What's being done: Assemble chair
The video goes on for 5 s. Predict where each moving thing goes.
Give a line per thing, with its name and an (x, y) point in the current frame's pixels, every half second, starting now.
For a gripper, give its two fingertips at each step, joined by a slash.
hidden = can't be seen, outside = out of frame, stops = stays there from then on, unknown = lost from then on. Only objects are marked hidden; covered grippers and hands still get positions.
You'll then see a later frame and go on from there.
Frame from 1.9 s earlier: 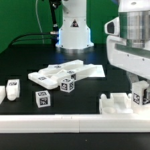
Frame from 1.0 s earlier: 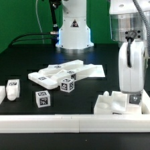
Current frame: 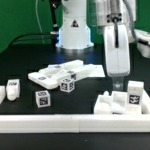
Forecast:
white chair leg: (13, 90) (13, 90) (13, 90) (13, 90) (13, 90) (13, 90) (13, 90) (14, 90) (25, 83) (52, 65) (52, 65)
gripper: (116, 77)/(118, 87) (77, 69)/(82, 78) (67, 73)/(85, 78) (47, 74)/(73, 74) (24, 75)/(50, 72) (7, 75)/(33, 71) outside/(22, 77) (4, 86)/(25, 84) (10, 84)/(20, 83) (39, 63)/(48, 62) (39, 64)/(47, 61)

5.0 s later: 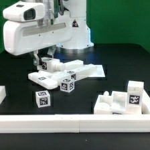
white chair leg: (52, 65) (78, 65) (87, 65) (97, 67) (101, 73) (105, 79) stops
gripper: (39, 64)/(47, 61) (67, 65)/(69, 63) (75, 66)/(74, 64) (95, 69)/(89, 67) (102, 77)/(94, 75) (105, 81)/(97, 78) (106, 73)/(98, 68) (103, 73)/(105, 68) (91, 71)/(109, 68) (91, 70)/(113, 69) (90, 69)/(111, 73)

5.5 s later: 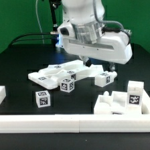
white chair leg: (105, 79) (105, 79) (105, 79) (105, 79) (105, 77) (101, 62) (99, 57) (100, 59) (107, 69) (110, 76) (107, 80)
gripper: (90, 67)/(109, 70) (90, 65)/(108, 70) (93, 69)/(109, 75) (94, 74)/(110, 81) (97, 76)/(108, 81) (95, 58)/(103, 60) (93, 56)/(102, 57) (95, 55)/(107, 55) (98, 64)/(110, 64) (105, 70)/(118, 68) (96, 72)/(110, 72)

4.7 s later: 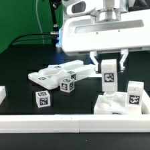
white chair leg: (135, 97) (135, 97) (135, 97) (135, 97) (134, 96) (134, 95) (134, 94) (134, 94) (136, 94) (134, 93) (134, 94)
white chair leg: (109, 78) (105, 82) (101, 86) (104, 88) (104, 89) (103, 91) (103, 91) (102, 91) (104, 92) (106, 94) (105, 95)
gripper: (103, 71)/(117, 70) (96, 73)/(110, 73) (94, 77)/(108, 78) (97, 81)/(111, 81) (98, 85)/(111, 85) (96, 86)/(111, 86) (86, 81)/(118, 81) (87, 82)/(114, 83) (95, 82)/(108, 84) (103, 85)/(112, 90) (99, 83)/(99, 90)

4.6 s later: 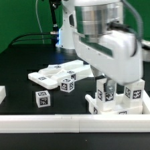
white chair seat: (115, 106) (116, 106) (117, 106) (117, 106) (116, 107) (116, 107) (122, 107) (123, 107) stops
white chair leg: (134, 93) (134, 94) (134, 94) (134, 95) (133, 97) (134, 98) (141, 98) (142, 98) (142, 98) (141, 98) (142, 98)
white chair leg: (106, 95) (105, 95) (104, 95) (104, 95) (101, 96) (101, 97) (106, 97) (109, 97) (109, 97) (107, 97) (108, 98)
gripper: (101, 85)/(108, 90) (100, 83)/(99, 90) (98, 79)/(111, 90) (89, 87)/(117, 91) (89, 91)/(109, 92) (89, 91)/(96, 95) (99, 90)/(99, 96) (101, 87)/(117, 96) (94, 90)/(122, 94) (99, 93)/(114, 94) (104, 92)/(111, 97)

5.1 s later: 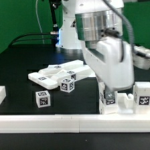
white chair leg: (142, 98) (142, 98) (141, 96) (140, 95) (141, 95) (142, 96) stops
gripper: (104, 92)/(109, 97) (105, 92)/(107, 97) (100, 91)/(122, 98) (101, 92)/(132, 96) (102, 92)/(113, 96) (100, 92)/(101, 98) (103, 91)/(104, 99) (103, 88)/(122, 97) (94, 90)/(126, 91) (103, 90)/(117, 92) (109, 89)/(113, 95)

